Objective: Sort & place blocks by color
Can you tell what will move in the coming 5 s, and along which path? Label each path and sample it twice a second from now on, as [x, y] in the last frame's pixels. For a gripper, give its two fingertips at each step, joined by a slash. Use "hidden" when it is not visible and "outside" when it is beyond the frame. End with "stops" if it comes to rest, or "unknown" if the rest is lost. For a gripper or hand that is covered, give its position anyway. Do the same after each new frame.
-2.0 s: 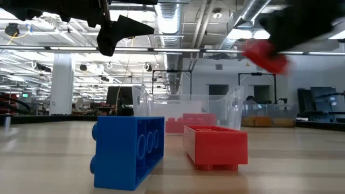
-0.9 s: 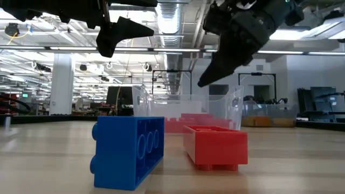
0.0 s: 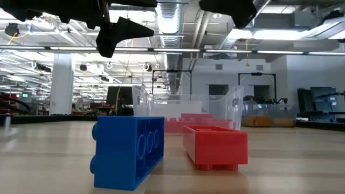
robot's right gripper: outside/[201, 10] outside/[201, 16] outside/[200, 8] outside/[201, 2] outside/[155, 6] [181, 7]/[165, 39] [216, 62]/[183, 76] [242, 75]/[196, 83] [262, 71]/[207, 74] [240, 43]/[196, 44] [263, 90]/[206, 80]

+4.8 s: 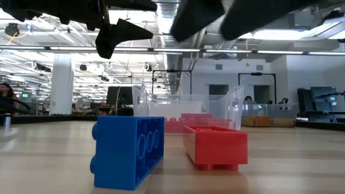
red toy block: [216, 147] [216, 147] [215, 145] [216, 138] [218, 135] [197, 107] [198, 70] [195, 85] [193, 100] [189, 114] [178, 124]
robot's right gripper: [233, 41]/[185, 42] [257, 102]/[203, 93] [243, 108]/[187, 94] [249, 137]/[194, 120] [244, 158]/[208, 146] [215, 122]/[196, 115] [205, 82]/[193, 80] [203, 38]/[195, 38] [201, 74]/[198, 74] [194, 77]/[190, 78] [209, 24]/[195, 36]

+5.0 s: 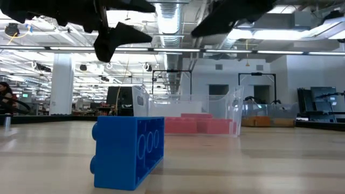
yellow toy block: hidden hidden hidden hidden hidden hidden [84, 62] [131, 29] [154, 16] [161, 16] [177, 21]
robot's left gripper: [153, 37]/[155, 11] [105, 22]/outside outside outside outside outside [44, 91]/[33, 89] [139, 40]/[137, 33] [159, 26]/[159, 21] [161, 26]/[162, 22] [177, 24]/[178, 20]
robot's right gripper: [209, 24]/[195, 36] outside outside outside/[223, 2] outside/[223, 5] [229, 4]/[217, 14] [211, 23]/[207, 28] [196, 39]/[195, 39] [184, 41]/[180, 47] [204, 33]/[202, 36] [213, 46]/[213, 49]

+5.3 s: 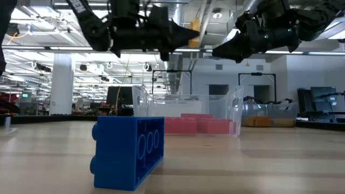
yellow toy block: [195, 33] [197, 41] [199, 38] [201, 33] [202, 36] [202, 40] [213, 48] [242, 84] [248, 102] [248, 113] [248, 117]
robot's left gripper: [196, 37]/[197, 33] [199, 46]/[200, 42] [201, 43]/[202, 39] [203, 39]/[204, 35] [204, 43]/[205, 39] [204, 43]/[206, 38] [197, 60]/[203, 51] [193, 59]/[200, 50] [193, 60]/[200, 50] stops
robot's right gripper: [213, 51]/[213, 54] [214, 39]/[211, 50] [215, 19]/[208, 36] [200, 23]/[195, 40] [197, 21]/[193, 34] [195, 27]/[193, 33] [204, 38]/[202, 44] [235, 80]/[239, 83] [241, 95]/[248, 99] [239, 95]/[247, 99] [226, 76]/[231, 82]

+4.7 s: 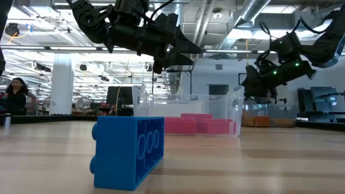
blue toy block: [128, 151] [128, 151] [128, 151] [128, 151] [128, 151] [128, 151] [128, 151] [128, 151] [160, 147] [172, 54] [173, 57]
robot's left gripper: [193, 61]/[200, 51] [192, 66]/[199, 57] [187, 48]/[193, 37] [196, 33]/[195, 18] [184, 66]/[158, 63] [161, 63]/[115, 64] [174, 63]/[106, 73] [187, 104]/[98, 132] [169, 136]/[135, 146] [164, 71]/[157, 70] [171, 34]/[170, 34]
robot's right gripper: [235, 90]/[242, 94] [222, 63]/[224, 70] [222, 40]/[220, 48] [221, 41]/[219, 48] [222, 38]/[220, 49] [225, 36]/[223, 48] [227, 38]/[226, 51] [226, 37]/[226, 50] [226, 37]/[225, 49] [223, 40]/[223, 49] [222, 44]/[223, 49]

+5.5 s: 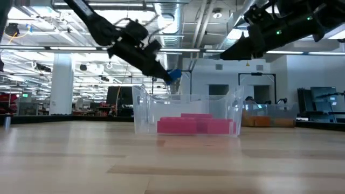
blue toy block: [173, 77] [177, 96] hidden hidden hidden hidden hidden hidden hidden hidden hidden
robot's left gripper: [170, 76]/[171, 76] [173, 91]/[176, 91] [180, 54]/[181, 50] [160, 13]/[160, 12] [125, 27]/[125, 27] [111, 51]/[111, 51] [88, 15]/[88, 15] [88, 35]/[88, 35] [88, 40]/[88, 40] [86, 37]/[86, 37] [86, 37]/[86, 37]
robot's right gripper: [220, 56]/[223, 58] [221, 62]/[224, 62] [234, 26]/[232, 32] [265, 4]/[264, 4] [263, 28]/[263, 28] [260, 51]/[260, 51] [261, 65]/[260, 67] [263, 74]/[262, 75] stops

